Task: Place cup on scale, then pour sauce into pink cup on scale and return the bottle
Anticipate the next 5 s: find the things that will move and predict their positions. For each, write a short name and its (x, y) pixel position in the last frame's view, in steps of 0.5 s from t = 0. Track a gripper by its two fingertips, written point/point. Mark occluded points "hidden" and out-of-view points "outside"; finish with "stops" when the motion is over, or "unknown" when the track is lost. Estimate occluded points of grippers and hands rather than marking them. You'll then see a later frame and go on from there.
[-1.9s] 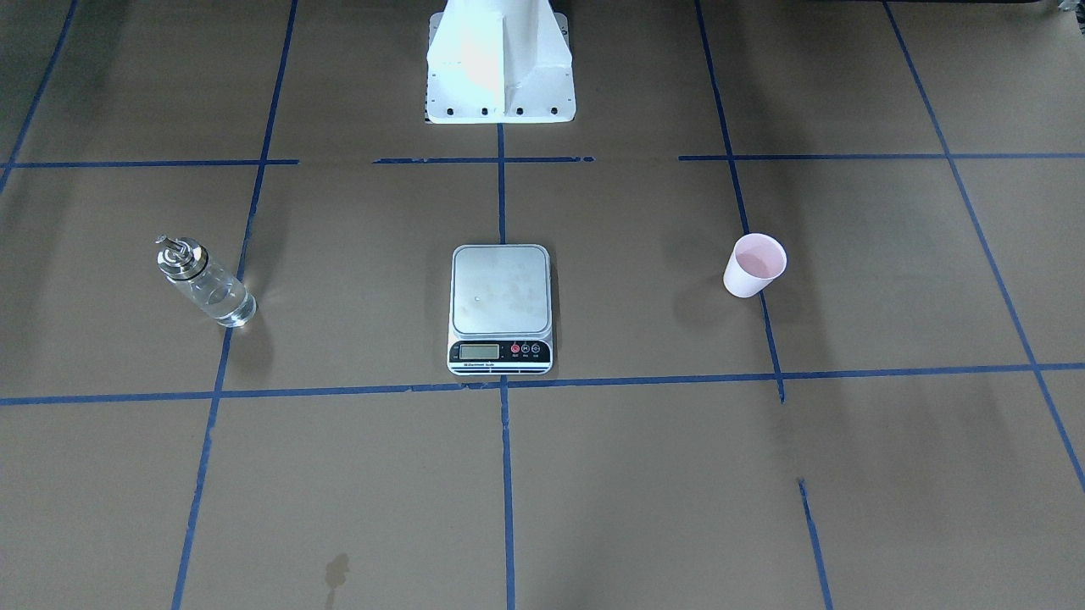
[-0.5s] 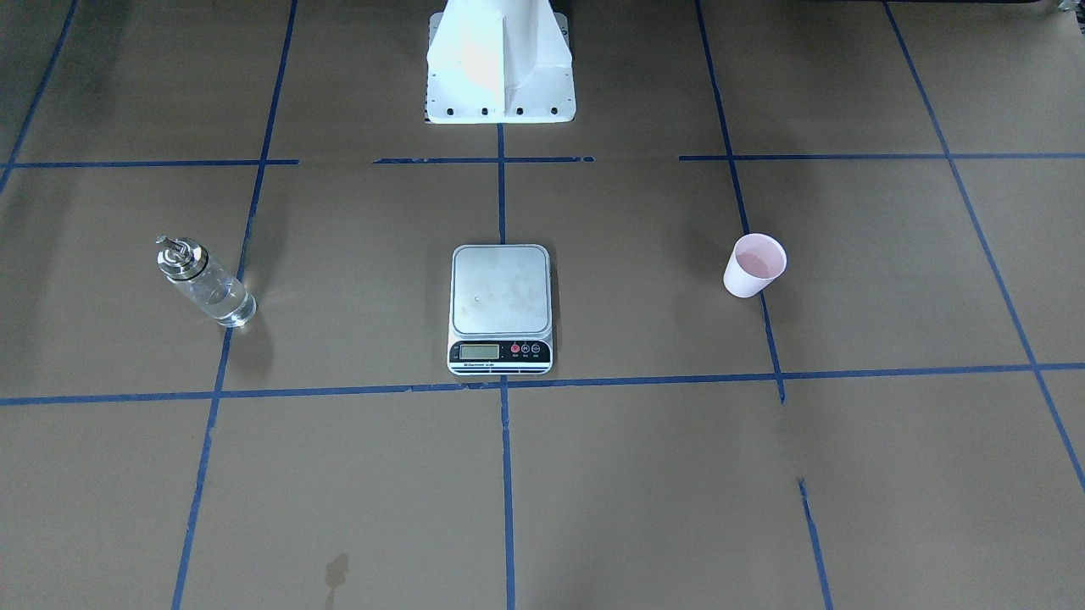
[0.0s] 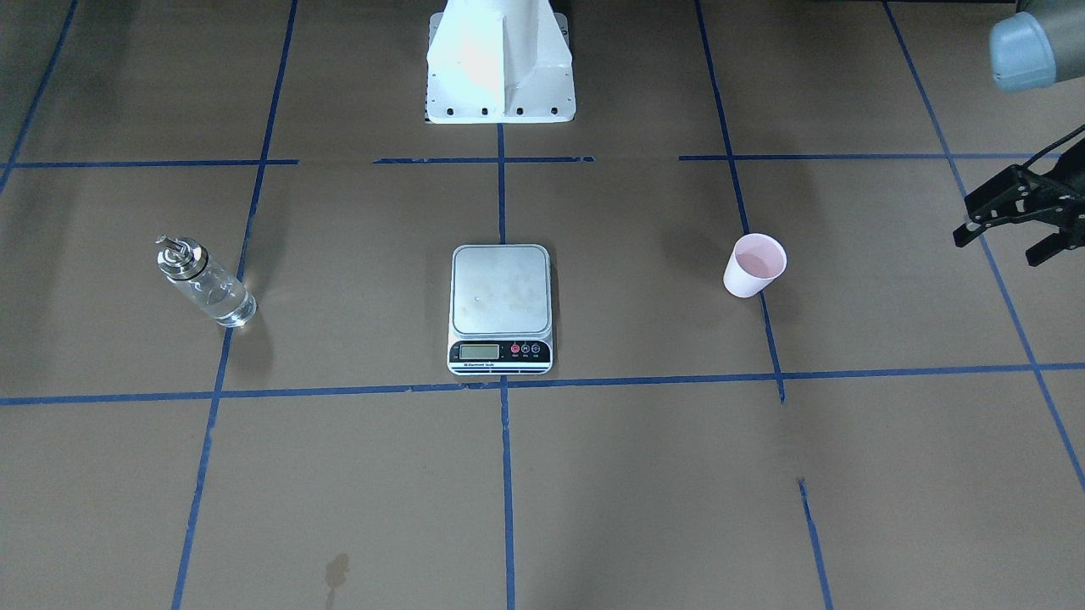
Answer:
pink cup: (754, 266) (754, 266) (754, 266) (754, 266) (754, 266) (754, 266) (752, 265) (750, 264) (741, 262) (688, 256) (635, 249)
robot's left gripper: (1031, 260)/(963, 242) (929, 242)/(866, 243) (869, 236)/(814, 244) (820, 237)/(769, 248) (804, 255)/(754, 266) (804, 259)/(753, 269) (795, 258)/(754, 266) (781, 259)/(756, 264) (766, 257)/(765, 257) (745, 226)/(743, 227) (676, 225)/(675, 225)

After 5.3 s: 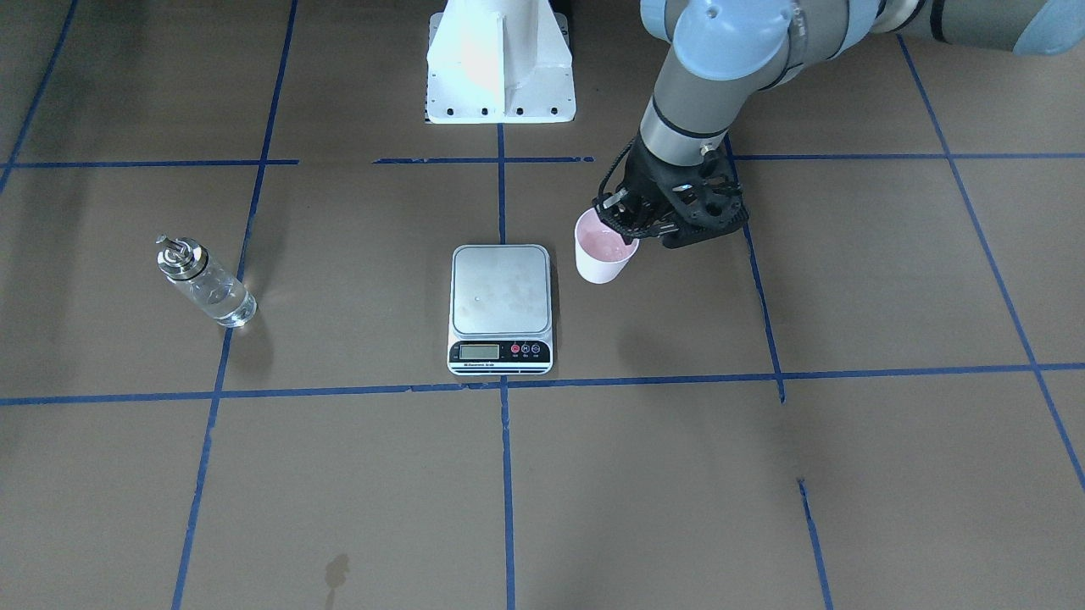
pink cup: (604, 246) (571, 256) (538, 266) (505, 276) (502, 273) stops
robot's left gripper: (627, 239)/(625, 240) (567, 250)/(565, 251) (537, 265)/(535, 266) (529, 267)/(527, 267) (521, 261)/(520, 261) (520, 262)/(517, 263) (550, 254)/(506, 267) (607, 221)/(544, 231) (688, 197)/(623, 201) (737, 185)/(671, 187) (806, 191)/(736, 189)
robot's right gripper: outside outside outside outside outside outside outside outside outside (108, 153)/(36, 151) (209, 156)/(143, 152)

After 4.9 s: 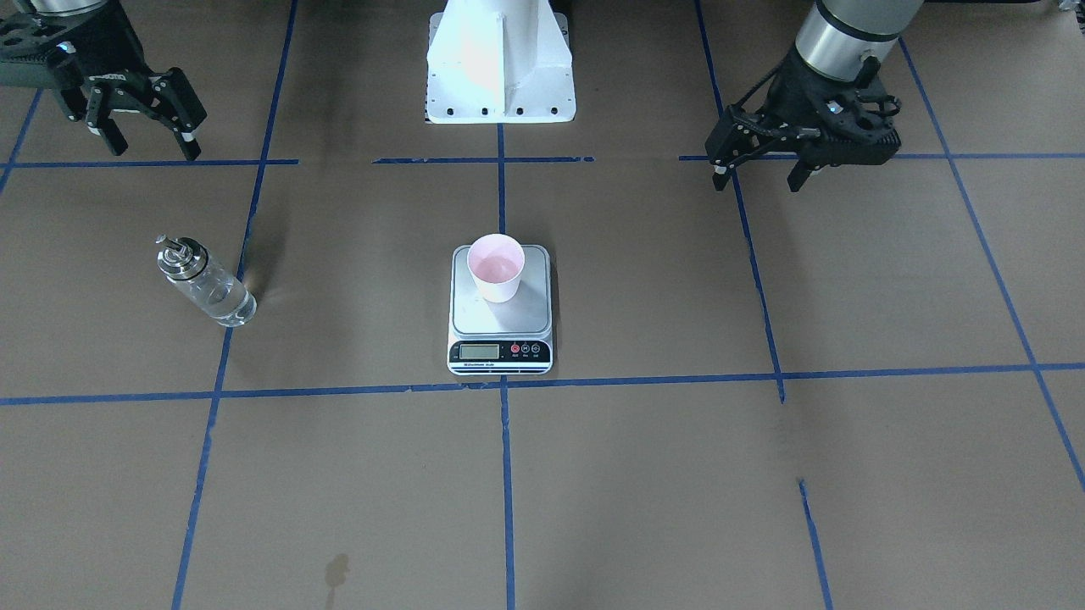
robot's left gripper: (790, 188)/(721, 186) (826, 196)/(755, 192) (873, 205)/(799, 197) (930, 213)/(853, 201) (980, 228)/(901, 212) (1036, 259)/(956, 240) (1043, 272)/(963, 253) stops
robot's right gripper: (195, 156)/(128, 151) (221, 169)/(157, 173) (215, 192)/(149, 201) (212, 203)/(146, 213) (232, 215)/(168, 226) (239, 231)/(176, 242) (239, 237)/(175, 249) (245, 251)/(180, 262) (234, 263)/(168, 272) (253, 274)/(188, 285) (249, 281)/(182, 291)

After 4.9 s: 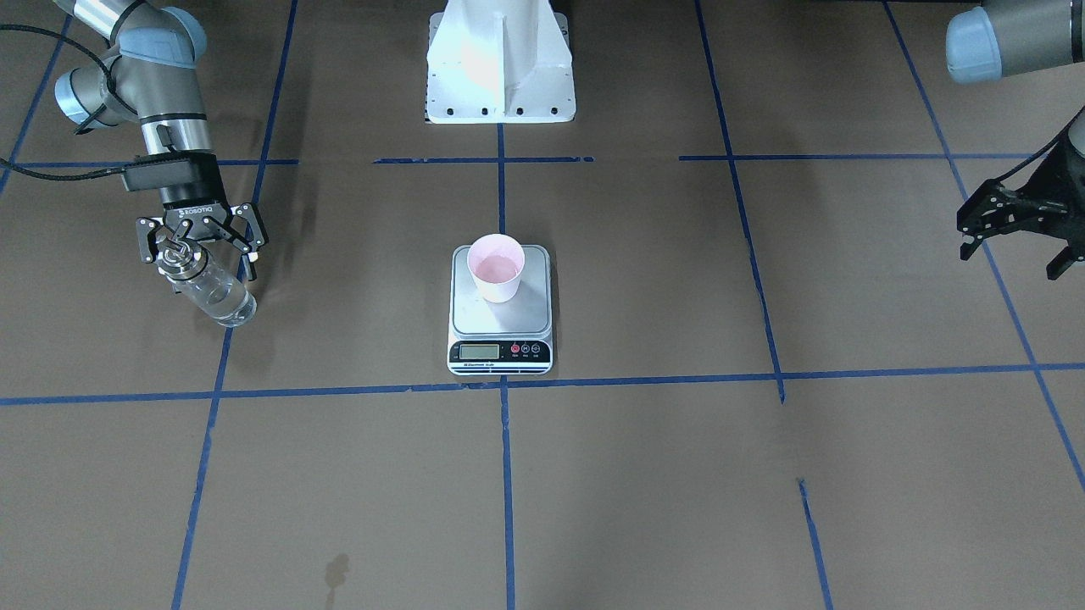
clear glass bottle with metal spout: (209, 285) (209, 285) (209, 285) (209, 286) (199, 289) (178, 292) (148, 278) (158, 271) (180, 267) (226, 260) (275, 252)
robot's left gripper: (1047, 274)/(967, 256) (1047, 274)/(966, 255) (1046, 274)/(966, 255) (1048, 274)/(967, 256) (1052, 274)/(971, 256) (1061, 273)/(978, 255) outside/(1044, 253) outside/(1075, 253) outside/(1080, 253) outside outside
robot's right gripper: (250, 280)/(184, 290) (247, 285)/(180, 296) (251, 293)/(184, 303) (247, 296)/(181, 306) (243, 307)/(196, 315) (216, 310)/(166, 323) (193, 296)/(133, 314) (173, 292)/(104, 306) (215, 294)/(148, 304) (282, 283)/(222, 285) (328, 266)/(280, 261)

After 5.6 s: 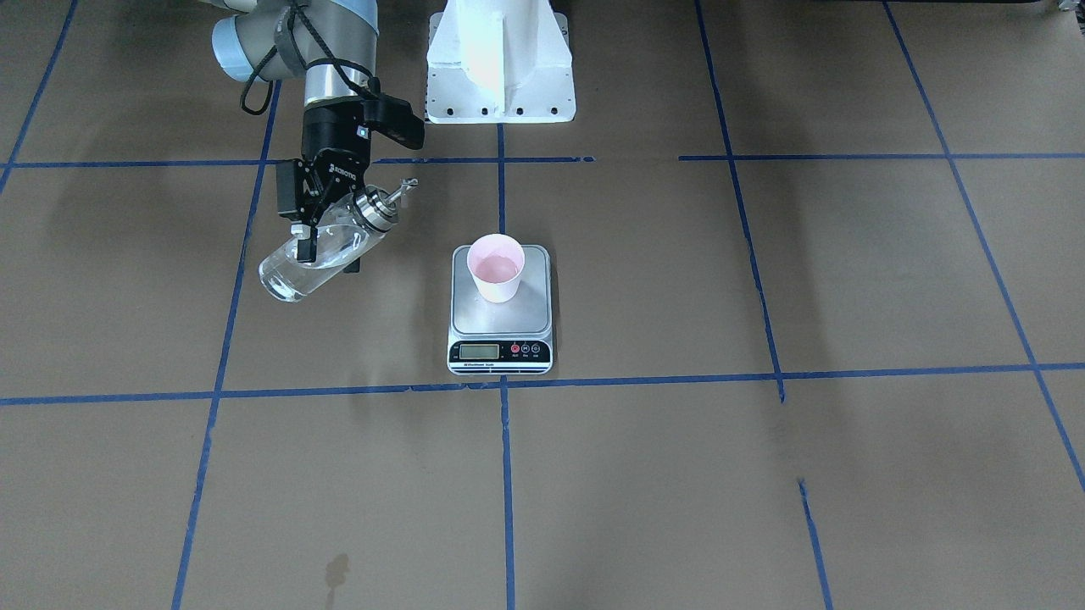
clear glass bottle with metal spout: (331, 244) (343, 256) (352, 264) (353, 264) (355, 264) (358, 263) (361, 261) stops
robot's right gripper: (345, 272)/(306, 264) (353, 284)/(322, 271) (360, 294)/(339, 278) (355, 294)/(341, 276) (352, 293)/(344, 273) (356, 291)/(350, 270) stops

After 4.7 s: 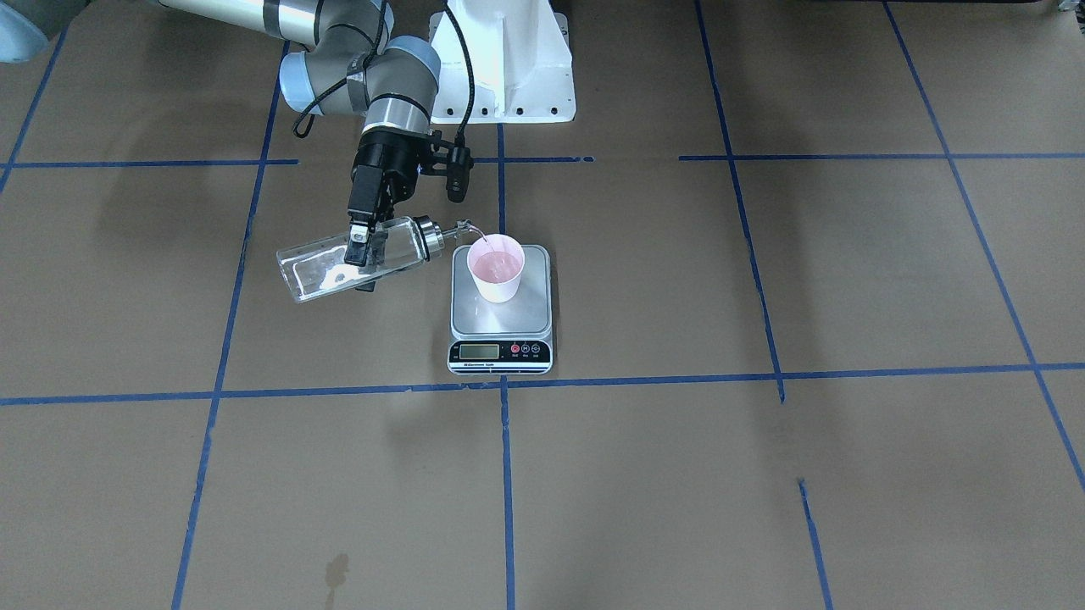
clear glass bottle with metal spout: (361, 259) (370, 253) (378, 247) (386, 240) (370, 234) (354, 227) (327, 228) (276, 249) (225, 269) (197, 283) (192, 288)
robot's right gripper: (361, 289)/(353, 266) (365, 289)/(353, 267) (374, 288)/(355, 267) (395, 273)/(362, 256) (403, 255)/(356, 244) (395, 248)/(341, 246) (346, 257)/(293, 260) (284, 283)/(231, 285) (247, 301)/(195, 301) (223, 309)/(173, 306) (222, 314)/(175, 309)

